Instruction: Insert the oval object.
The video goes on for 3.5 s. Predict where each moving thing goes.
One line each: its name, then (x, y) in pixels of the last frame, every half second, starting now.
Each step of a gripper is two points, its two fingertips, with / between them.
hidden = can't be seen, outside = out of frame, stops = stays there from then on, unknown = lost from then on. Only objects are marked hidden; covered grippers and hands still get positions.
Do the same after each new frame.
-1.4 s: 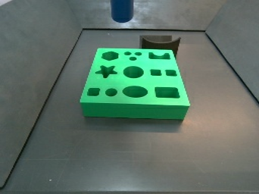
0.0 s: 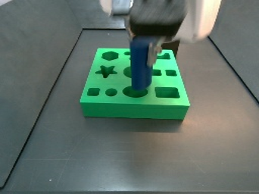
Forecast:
blue oval peg: (142, 62) (141, 64) (141, 65) (139, 67) (135, 70) (135, 73) (136, 76) (137, 78)
robot gripper: (151, 65)/(133, 59) (148, 66)/(135, 58) (146, 68)/(138, 57) (142, 70)/(138, 58) (136, 72)/(134, 61) (136, 74)/(135, 63) (137, 76)/(136, 64) (138, 77)/(137, 66)

